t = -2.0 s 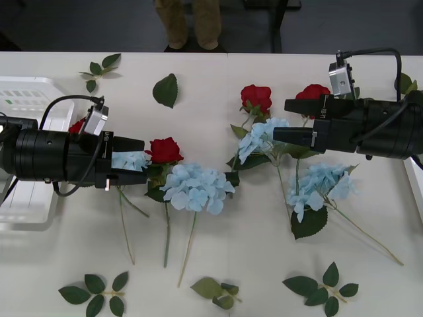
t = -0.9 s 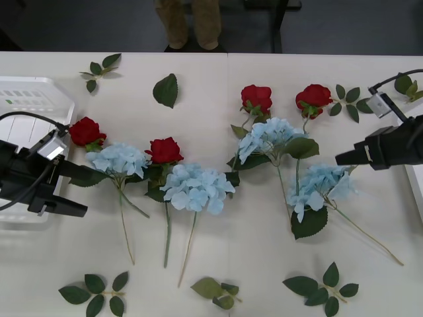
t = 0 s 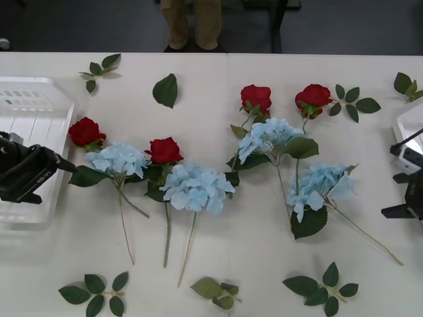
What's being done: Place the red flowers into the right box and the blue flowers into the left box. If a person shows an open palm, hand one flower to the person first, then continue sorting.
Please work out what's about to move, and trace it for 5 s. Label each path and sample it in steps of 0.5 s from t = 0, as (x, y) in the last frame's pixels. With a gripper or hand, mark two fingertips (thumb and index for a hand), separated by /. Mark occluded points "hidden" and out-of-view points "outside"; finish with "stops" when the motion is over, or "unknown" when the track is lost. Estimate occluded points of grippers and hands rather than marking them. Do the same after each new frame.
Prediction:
blue hydrangea: (325, 201) (325, 201) (325, 201) (322, 200) (327, 173) (314, 123) (256, 88) (211, 64) (211, 66) (211, 66) (215, 59)
blue hydrangea: (119, 176) (119, 176) (119, 176) (119, 177) (121, 178) (120, 177) (116, 172) (114, 168) (116, 177) (113, 178) (113, 178)
red rose: (99, 152) (99, 152) (99, 152) (99, 152) (99, 153) (96, 157) (89, 163) (83, 168) (85, 170) stops
left gripper: (76, 169)/(41, 200) (89, 133)/(55, 162) (103, 143)/(70, 170) (102, 153)/(77, 175) (102, 157)/(88, 169) (98, 156)/(91, 162) (94, 148)/(87, 154) (91, 141)/(85, 147) (106, 145)/(79, 155) (121, 135)/(93, 139) (136, 123)/(123, 123)
right gripper: (381, 212)/(393, 178) (346, 228)/(365, 217) (331, 237)/(348, 219) (327, 222)/(336, 212) (329, 194)/(332, 191) (305, 153)/(307, 150) (241, 120)/(243, 117) (192, 99)/(194, 95) (192, 100)/(194, 96) (192, 100)/(194, 96) (196, 93)/(199, 89)

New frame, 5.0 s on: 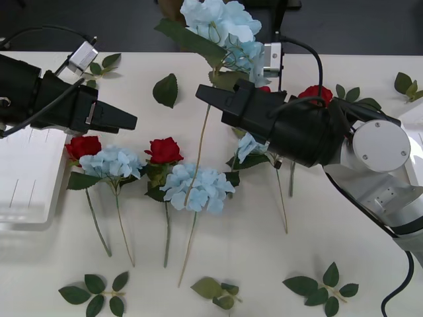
blue hydrangea: (215, 59) (217, 56) (217, 56) (217, 56) (217, 56) (217, 55) (192, 69) (78, 103) (8, 81) (1, 85) (0, 99)
left gripper: (136, 123)/(123, 123) (187, 119)/(174, 106) (220, 142)/(204, 129) (226, 143)/(214, 133) (225, 141)/(218, 135) (224, 139)/(221, 137) (191, 141)/(189, 139) (84, 157)/(82, 155) outside outside outside
right gripper: (196, 93)/(199, 89) (198, 90)/(200, 87) (198, 90)/(200, 87) (197, 88)/(202, 86) (197, 85)/(206, 86) (196, 82)/(209, 86) (282, 115)/(291, 117) (301, 129)/(311, 132) (279, 118)/(295, 124) (281, 122)/(301, 127) (287, 126)/(304, 130)
human hand: outside outside outside outside outside outside outside (286, 65)/(260, 95) (274, 94)/(245, 122) (268, 91)/(240, 117) (268, 93)/(241, 118)

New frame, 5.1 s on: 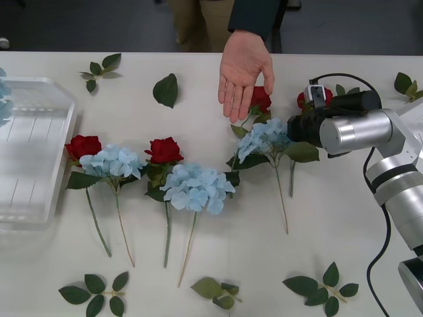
blue hydrangea: (0, 102) (6, 115) (21, 131) (31, 132) stops
red rose: (309, 121) (295, 103) (308, 77) (330, 56) (295, 39) (245, 26) hidden hidden hidden hidden hidden
left gripper: outside outside outside (8, 167)/(1, 165) (9, 168)/(1, 166) (9, 169)/(1, 168) (11, 172)/(3, 171) (14, 178)/(5, 175) (52, 183)/(39, 181) (99, 193)/(85, 190) (103, 197)/(85, 194)
right gripper: (288, 127)/(304, 130) (288, 116)/(292, 115) (297, 94)/(300, 92) (311, 63)/(314, 59) (275, 39)/(278, 34) (230, 30)/(234, 25) (222, 44)/(246, 29) (225, 67)/(281, 40) (264, 117)/(304, 100) (297, 172)/(316, 169) (275, 178)/(294, 174)
human hand: (268, 93)/(242, 118) (264, 93)/(237, 118) (254, 92)/(228, 117) (234, 98)/(230, 117) (228, 94)/(237, 114) (230, 79)/(238, 106) outside outside outside outside outside

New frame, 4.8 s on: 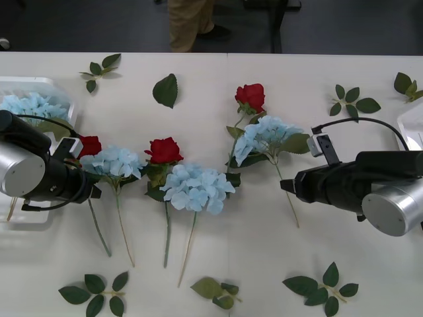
blue hydrangea: (270, 151) (270, 151) (274, 149) (270, 115) (261, 86) (241, 68) (233, 61) (249, 87) (287, 126) (297, 147) (299, 147)
blue hydrangea: (113, 178) (113, 178) (114, 178) (114, 178) (117, 180) (122, 185) stops
red rose: (86, 171) (86, 171) (86, 171) (85, 172) (87, 173) (91, 173) (88, 164) (99, 111) (154, 60) (220, 49) (241, 54)
red rose: (245, 120) (245, 120) (245, 120) (235, 118) (229, 118) stops
left gripper: (100, 193)/(86, 192) (106, 201)/(85, 197) (101, 193)/(89, 193) (99, 191)/(91, 192) (97, 190)/(92, 191) (96, 190)/(92, 190) (88, 182)/(85, 182) (100, 143)/(97, 142) (159, 100)/(157, 97) (230, 91)/(227, 87) (249, 100)/(246, 96)
right gripper: (280, 184)/(299, 179) (268, 169)/(286, 166) (274, 172)/(278, 170) (266, 142)/(269, 140) (251, 119)/(254, 116) (227, 105)/(230, 101) (217, 99)/(220, 95) (241, 120)/(243, 116) (286, 149)/(289, 147) (293, 165)/(301, 163) (290, 160)/(307, 158)

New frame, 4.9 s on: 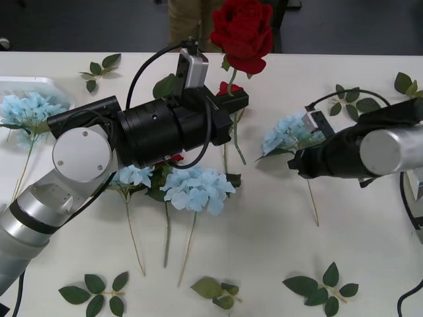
red rose: (241, 54) (241, 54) (241, 53) (241, 53) (244, 49) (247, 46) (274, 42) (355, 50) (418, 78) hidden hidden
left gripper: (249, 100)/(246, 96) (249, 99)/(246, 95) (249, 98)/(246, 94) (249, 98)/(246, 94) (252, 102)/(241, 92) (255, 105)/(237, 90) (252, 111)/(223, 89) (166, 154)/(145, 134) (92, 169)/(58, 161) (100, 183)/(56, 194) (116, 198)/(82, 204)
right gripper: (288, 164)/(307, 162) (296, 141)/(311, 141) (262, 172)/(274, 160) (227, 155)/(241, 140) (222, 145)/(231, 135) (217, 134)/(221, 130) (236, 131)/(239, 128) (331, 134)/(333, 131) outside outside outside
human hand: outside outside outside outside outside outside outside outside outside (202, 17)/(224, 33) (203, 85)/(226, 106)

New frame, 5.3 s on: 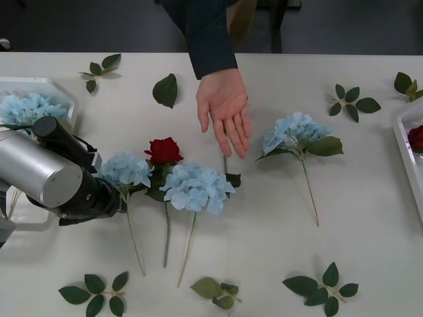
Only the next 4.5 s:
blue hydrangea: (299, 147) (299, 147) (299, 147) (297, 147) (290, 135) (280, 85) (271, 35) (259, 8) (244, 8) hidden
left gripper: (126, 208)/(99, 210) (140, 205)/(118, 204) (146, 205)/(126, 203) (146, 205)/(126, 203) (146, 206)/(126, 204) (146, 208)/(126, 206) (147, 210)/(126, 208) (148, 213)/(127, 211) (150, 216)/(129, 214) (149, 216)/(128, 214)
right gripper: outside (390, 174)/(403, 172) (318, 176)/(338, 170) (283, 181)/(301, 176) (280, 159)/(292, 158) (269, 108)/(278, 105) (258, 57)/(264, 52) (246, 32)/(257, 24) (233, 38)/(259, 24) (250, 71)/(288, 46)
human hand: (204, 131)/(228, 155) (202, 130)/(226, 154) (200, 133)/(224, 157) (199, 136)/(222, 158) (205, 131)/(224, 156) (223, 114)/(229, 147) (242, 96)/(234, 137) (252, 85)/(243, 124) (254, 80)/(257, 106) (227, 16)/(237, 23)

